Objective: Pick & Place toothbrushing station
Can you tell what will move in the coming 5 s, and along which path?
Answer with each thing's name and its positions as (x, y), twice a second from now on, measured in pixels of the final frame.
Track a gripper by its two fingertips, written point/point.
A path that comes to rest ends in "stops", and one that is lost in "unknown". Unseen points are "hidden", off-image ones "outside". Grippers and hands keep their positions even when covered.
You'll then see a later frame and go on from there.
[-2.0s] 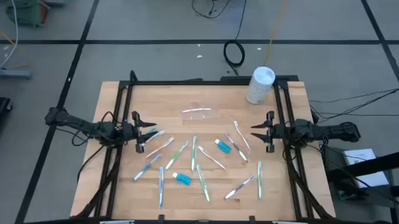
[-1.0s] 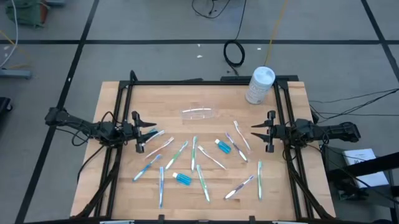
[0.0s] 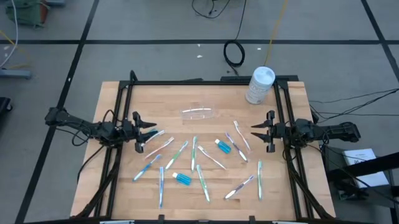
pink and white toothbrush: (160, 148) (160, 148) (160, 148) (160, 148) (160, 148) (160, 148) (161, 147) hidden (186, 105) (188, 99) (189, 103)
robot's left gripper: (157, 126)/(158, 132) (157, 126)/(158, 132) (156, 123)/(156, 129) (170, 132)/(172, 138) (165, 140)/(168, 145) (167, 141)/(171, 145) (170, 142)/(170, 143) (188, 129)/(188, 130) (187, 92)/(188, 93) (193, 92)/(194, 93) (193, 96)/(194, 97)

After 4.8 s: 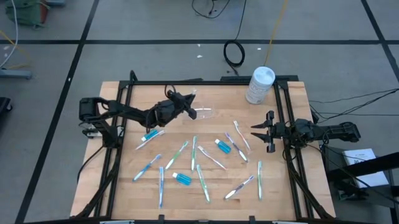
pink and white toothbrush: (242, 136) (242, 136) (242, 136) (242, 136) (242, 136) (242, 136) (242, 136) (242, 136) (242, 136) (241, 132) (229, 123)
robot's left gripper: (194, 95)/(195, 96) (192, 99)/(196, 102) (184, 97)/(189, 102) (178, 103)/(181, 108) (179, 115)/(181, 120) (179, 110)/(182, 116) (179, 101)/(182, 106) (179, 95)/(182, 100) (179, 92)/(182, 97) (179, 92)/(182, 97) (180, 97)/(183, 102)
robot's right gripper: (251, 133)/(251, 128) (251, 133)/(251, 128) (251, 133)/(251, 128) (251, 133)/(251, 128) (257, 128)/(257, 122) (269, 120)/(270, 114) (233, 125)/(234, 120) (237, 133)/(241, 128) (237, 134)/(240, 130) (239, 131)/(240, 130) (226, 121)/(227, 121)

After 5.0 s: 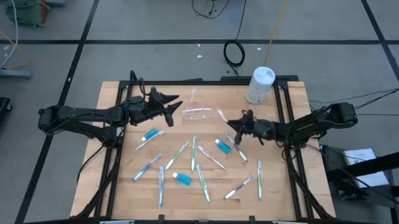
pink and white toothbrush: (229, 123) (218, 116) (206, 108) (200, 102) (201, 97) (202, 90) (200, 87) (198, 89) (199, 93) (201, 97) (205, 101)
robot's left gripper: (180, 97)/(183, 102) (181, 105)/(184, 110) (181, 104)/(184, 110) (181, 99)/(184, 105) (181, 98)/(184, 104) (181, 99)/(184, 104) (181, 97)/(184, 103) (181, 97)/(184, 103) (181, 98)/(184, 104) (181, 100)/(184, 106) (181, 103)/(184, 109)
robot's right gripper: (226, 121)/(227, 121) (220, 114)/(220, 113) (200, 108)/(201, 107) (200, 96)/(200, 96) (199, 100)/(200, 99) (202, 91)/(203, 91) (196, 89)/(197, 88) (198, 90)/(199, 89) (198, 93)/(198, 92) (203, 96)/(204, 96) (207, 100)/(208, 100)

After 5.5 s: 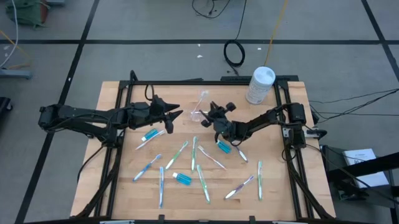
white toothbrush with pink trim: (150, 139) (150, 139) (150, 139) (150, 139) (150, 139) (155, 138) (160, 136) stops
small blue mouthwash bottle: (150, 134) (150, 134) (150, 134) (150, 134) (150, 134) (155, 132) (160, 129) (160, 129) (160, 129) stops
robot's left gripper: (180, 106)/(183, 111) (181, 110)/(183, 116) (180, 118)/(182, 123) (156, 128)/(159, 132) (142, 135)/(146, 139) (146, 137)/(150, 140) (155, 135)/(158, 139) (156, 131)/(160, 134) stops
robot's right gripper: (212, 102)/(213, 102) (211, 109)/(216, 106) (213, 106)/(219, 102) (231, 99)/(238, 94) (227, 115)/(231, 109) stops

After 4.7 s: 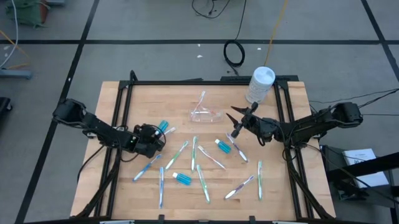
pink and white toothbrush: (198, 105) (198, 105) (198, 105) (198, 105) (198, 105) (201, 96) stops
small blue mouthwash bottle: (161, 128) (163, 128) (181, 123) (211, 114) hidden (201, 114) hidden hidden hidden hidden hidden
robot's left gripper: (157, 131)/(161, 134) (159, 132)/(161, 133) (179, 124)/(181, 126) (204, 113)/(205, 117) (195, 119)/(193, 123) (194, 105)/(192, 109) (195, 90)/(192, 93) (200, 92)/(197, 94) (206, 97)/(202, 97) (206, 96)/(201, 96) (209, 101)/(205, 101)

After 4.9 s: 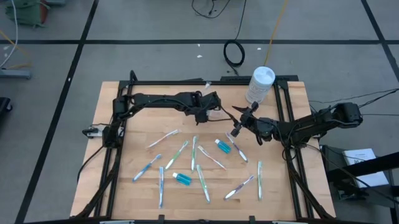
robot's left gripper: (209, 102)/(204, 102) (209, 94)/(205, 95) (203, 80)/(199, 84) (166, 86)/(168, 92) (167, 99)/(170, 104) (168, 102)/(170, 106) (168, 101)/(170, 106) (168, 101)/(170, 106) (169, 104)/(171, 109) (169, 124)/(170, 129) (167, 126)/(169, 131)
robot's right gripper: (228, 112)/(232, 107) (228, 113)/(232, 107) (226, 116)/(230, 111) (223, 121)/(226, 115) (208, 128)/(210, 123) (196, 111)/(196, 111) (213, 92)/(213, 92) (210, 91)/(210, 91) (203, 114)/(203, 114) (208, 121)/(209, 119) (206, 121)/(207, 116)

